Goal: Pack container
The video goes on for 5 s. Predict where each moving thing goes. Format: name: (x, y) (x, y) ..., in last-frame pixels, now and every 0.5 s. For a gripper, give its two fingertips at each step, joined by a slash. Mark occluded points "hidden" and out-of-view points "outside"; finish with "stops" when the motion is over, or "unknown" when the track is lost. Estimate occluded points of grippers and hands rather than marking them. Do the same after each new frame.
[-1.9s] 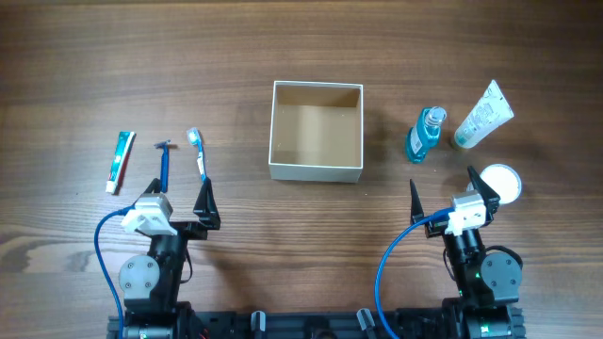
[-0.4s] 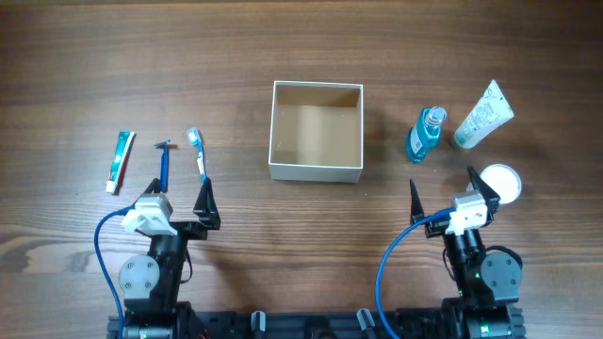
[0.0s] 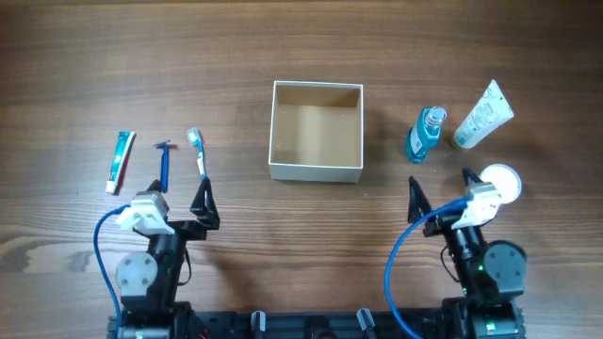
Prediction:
teal mouthwash bottle: (424, 135) (424, 135) (424, 135) (424, 135) (424, 135) (422, 136) (407, 104) (349, 85) (313, 99) (292, 107) (292, 105)
robot's left gripper: (159, 182)/(205, 179) (146, 161)/(196, 148) (152, 161)/(200, 147) stops
robot's right gripper: (414, 177)/(463, 168) (424, 141)/(477, 140) (412, 123)/(460, 125) (402, 122)/(447, 126) (408, 123)/(438, 126) (417, 123)/(432, 125) (416, 121)/(432, 122) (325, 72)/(344, 70) (289, 92)/(305, 91) (273, 96)/(318, 94) (426, 50)/(489, 65)

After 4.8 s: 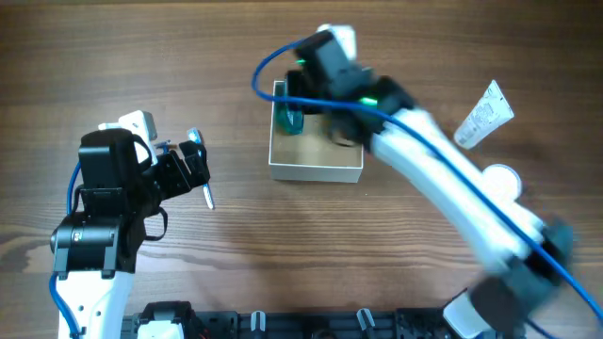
white lotion tube: (483, 117) (483, 117) (483, 117) (482, 116) (463, 102) (380, 60) (328, 85) (321, 88) stops
robot's right gripper: (295, 83)/(346, 82) (489, 78)/(545, 98) (464, 107)/(511, 120) (481, 109)/(493, 112) (479, 104)/(486, 106) (375, 65)/(382, 65) (329, 83)/(335, 83) (322, 90)/(328, 90) (304, 91)/(333, 90) (323, 74)/(359, 71) (500, 125)/(541, 163)

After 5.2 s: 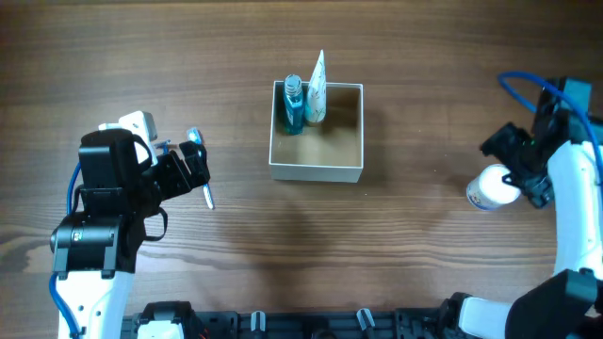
round white jar: (495, 186) (495, 186) (495, 186) (471, 137) (435, 96) (347, 89) (345, 90) (344, 95) (342, 107) (339, 119) (337, 128)
robot's right gripper: (490, 155)/(525, 192) (474, 171)/(507, 205) (483, 174)/(509, 199) (478, 171)/(504, 196) (405, 82)/(447, 82) (333, 91)/(369, 83) (330, 91)/(365, 83) (331, 95)/(365, 88) (326, 95)/(370, 85) (342, 92)/(390, 89) (476, 139)/(521, 170)

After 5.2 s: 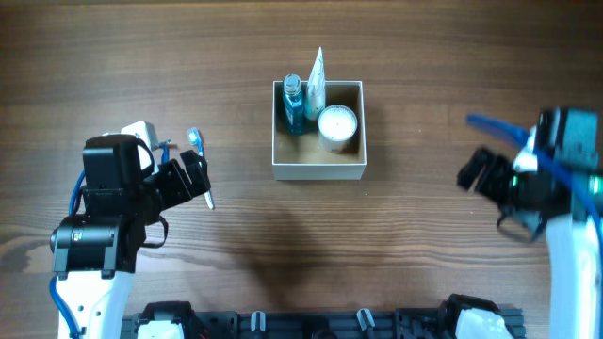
robot's left gripper: (157, 179)/(204, 162) (175, 160)/(218, 140) (190, 175)/(229, 157) (193, 177)/(222, 164) (203, 173)/(211, 169) (193, 175)/(203, 171) (199, 172)/(199, 172) (224, 123)/(224, 123) (318, 140)/(318, 140) (320, 142)/(320, 143) (320, 138)/(320, 138)
robot's right gripper: (461, 174)/(507, 202) (449, 192)/(495, 213) stops

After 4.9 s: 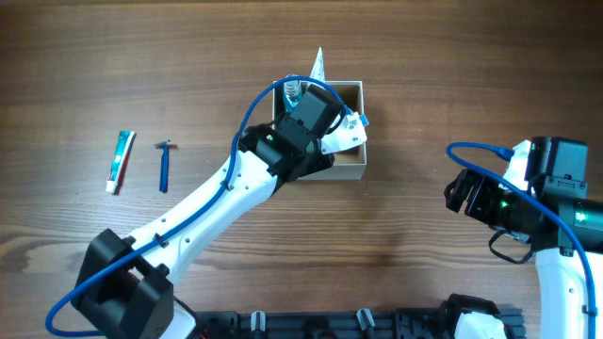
blue razor: (164, 166) (164, 166) (164, 166) (164, 166) (164, 166) (166, 166) (169, 165) (173, 161) (220, 159) (277, 158) (314, 159)
robot's left gripper: (320, 138)/(320, 138) (314, 135)/(320, 154) (234, 79)/(282, 114) (130, 135)/(173, 120) (152, 159)/(193, 147) (163, 169)/(186, 162) (170, 167)/(178, 165) (174, 166)/(174, 166) (247, 98)/(248, 99) (318, 140)/(319, 141) (304, 135)/(317, 154)

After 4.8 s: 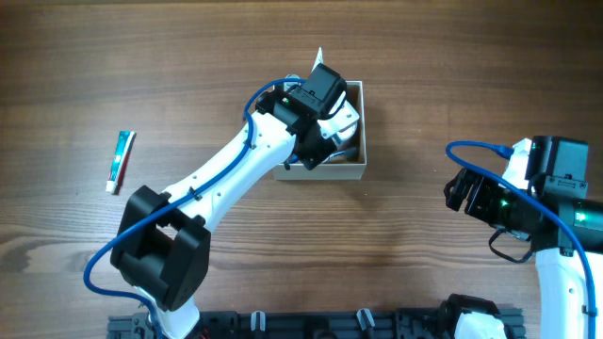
small toothpaste tube: (120, 162) hidden (120, 162) (120, 162) (120, 160) (166, 127) (232, 104) (319, 143) (323, 150) stops
robot's left gripper: (313, 143)/(318, 149) (257, 110)/(298, 141) (77, 137)/(121, 120) (104, 160)/(144, 145) (118, 163)/(131, 158) (132, 158)/(133, 158) (256, 98)/(256, 98) (325, 141)/(325, 141) (304, 126)/(323, 157) (141, 85)/(196, 82) (127, 102)/(180, 94)
robot's right gripper: (448, 189)/(494, 210) (448, 189)/(494, 210) (448, 188)/(494, 209) (448, 188)/(494, 209) (448, 188)/(494, 209) (448, 189)/(494, 209) (448, 188)/(494, 209) (448, 188)/(494, 209) (448, 187)/(494, 208) (419, 98)/(469, 103) (420, 81)/(472, 82)

